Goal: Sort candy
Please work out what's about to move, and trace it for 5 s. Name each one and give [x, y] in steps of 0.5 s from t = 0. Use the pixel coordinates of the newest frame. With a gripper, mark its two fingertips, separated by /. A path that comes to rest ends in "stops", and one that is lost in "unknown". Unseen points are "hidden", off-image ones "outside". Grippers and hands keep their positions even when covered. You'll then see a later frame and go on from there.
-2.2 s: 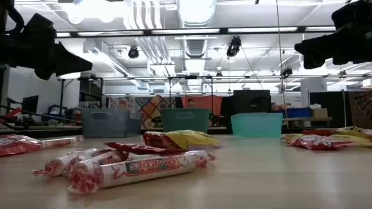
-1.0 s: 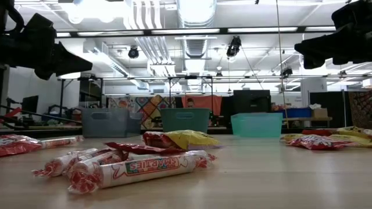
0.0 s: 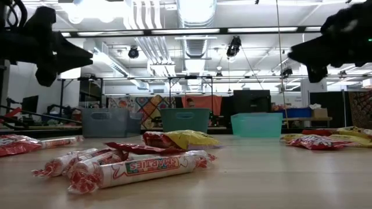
Smarties candy roll: [59, 142] [59, 142] [59, 142] [59, 142] [59, 142] [59, 142] [60, 142] [65, 143] [84, 124] [113, 92] hidden
robot's left gripper: [92, 59]/[92, 55] [95, 33]/[92, 26] [88, 93]/[89, 88] [49, 113]/[51, 111] [50, 120]/[53, 120] [62, 134]/[67, 138] [69, 142]/[73, 146] [76, 144]/[77, 144] [96, 114]/[96, 114] [137, 72]/[137, 72] [120, 102]/[120, 102]
robot's right gripper: [289, 61]/[287, 65] [284, 63]/[284, 69] [284, 64]/[284, 68] [284, 62]/[285, 70] [284, 65]/[285, 73] [284, 65]/[285, 74] [284, 65]/[285, 74] [284, 65]/[285, 74] [284, 65]/[285, 74] [284, 64]/[284, 72] [283, 61]/[284, 69]

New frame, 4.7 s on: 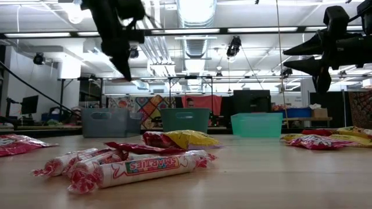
yellow candy packet: [298, 139] [298, 139] [298, 139] [298, 139] [298, 139] [298, 139] [298, 139] [298, 139] [297, 139] [286, 135] [252, 106]
robot's left gripper: [128, 81]/[128, 81] [120, 110]/[120, 110] [127, 114]/[127, 114] [126, 110]/[125, 110] [148, 68]/[148, 66] [146, 50]/[145, 47] [147, 49]/[146, 46] [147, 48]/[146, 45] [148, 48]/[147, 45] [148, 48]/[147, 45] [148, 51]/[147, 48]
robot's right gripper: [284, 63]/[284, 71] [283, 61]/[284, 69] [283, 60]/[284, 68] [283, 59]/[284, 68] [279, 64]/[279, 74] [281, 85]/[284, 91] [284, 102]/[289, 105] [285, 126]/[294, 125] [291, 144]/[297, 142] [285, 139]/[285, 139] [235, 91]/[235, 92]

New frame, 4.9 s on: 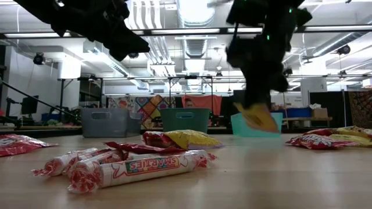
yellow candy packet: [257, 118] [229, 60] [210, 36] [211, 58] [219, 72] [224, 72] [221, 50] [215, 23] [211, 3] [212, 10] [209, 16]
robot's left gripper: [148, 49]/[147, 46] [159, 36]/[156, 32] [167, 32]/[164, 28] [163, 29]/[160, 25] [152, 32]/[150, 30] [150, 35]/[148, 33] [167, 26]/[163, 21] [183, 19]/[174, 7] [200, 17]/[190, 5] [204, 14]/[200, 9] [200, 15]/[200, 15]
robot's right gripper: [245, 105]/[245, 105] [220, 39]/[220, 39] [210, 32]/[210, 32] [211, 48]/[211, 48] [228, 76]/[228, 76] [232, 77]/[232, 77] [219, 2]/[219, 2] outside outside outside [211, 4]/[211, 6]

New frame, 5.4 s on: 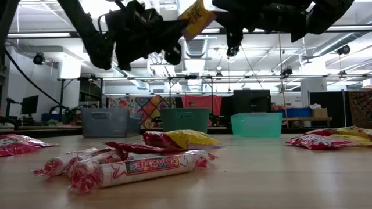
yellow candy packet: [196, 19] [190, 51] [195, 52] [195, 52] [194, 54] [213, 68] [248, 99] [249, 104] hidden hidden hidden
robot's left gripper: [186, 23]/[186, 23] [180, 59]/[180, 59] [188, 50]/[188, 50] [185, 56]/[185, 56] [185, 56]/[185, 54] [179, 61]/[176, 54] [176, 50]/[173, 43] [174, 40]/[171, 34] [174, 38]/[170, 31] [174, 56]/[170, 49] [160, 64]/[155, 60]
robot's right gripper: [211, 6]/[208, 15] [208, 35]/[210, 43] [197, 48]/[201, 55] [196, 51]/[198, 54] [198, 52]/[198, 52] [219, 66]/[219, 66] [252, 93]/[253, 93] [250, 98]/[251, 98] [244, 90]/[251, 93] [236, 78]/[240, 82] [224, 64]/[227, 69]

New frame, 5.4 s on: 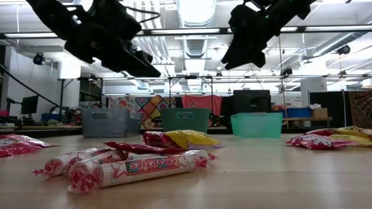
red candy packet: [161, 140] [161, 140] [160, 134] [157, 123] [155, 112] [163, 97] [178, 80] hidden hidden hidden hidden
robot's left gripper: [158, 74]/[146, 70] [155, 99]/[142, 99] [162, 127]/[152, 129] [158, 134]/[153, 136] [154, 121]/[154, 121] [166, 69]/[165, 69] [180, 79]/[180, 79] [184, 98]/[184, 98] [179, 103]/[180, 102] [172, 78]/[172, 77] [150, 47]/[148, 45]

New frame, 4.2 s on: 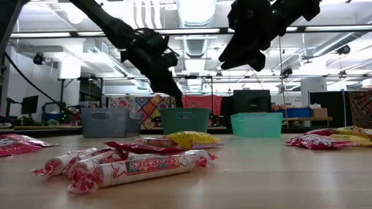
red Skittles packet: [318, 142] [318, 142] [318, 142] [318, 142] [318, 142] [318, 142] [318, 142] [318, 142] [316, 142] [305, 142] [283, 130]
robot's left gripper: [179, 95]/[179, 94] [164, 65]/[163, 63] [142, 38]/[140, 35] [112, 35]/[110, 32] [102, 42]/[100, 39] [103, 41]/[101, 38] [104, 36]/[102, 34] [104, 36]/[102, 34] [105, 35]/[102, 33] [105, 34]/[102, 32] [108, 41]/[106, 39]
robot's right gripper: [221, 61]/[222, 67] [222, 62]/[225, 69] [222, 63]/[224, 69] [217, 59]/[219, 64] [212, 58]/[216, 64] [245, 80]/[251, 88] [309, 92]/[317, 95] [337, 95]/[354, 95] [326, 137]/[350, 134] [304, 150]/[320, 150] [297, 140]/[298, 140]

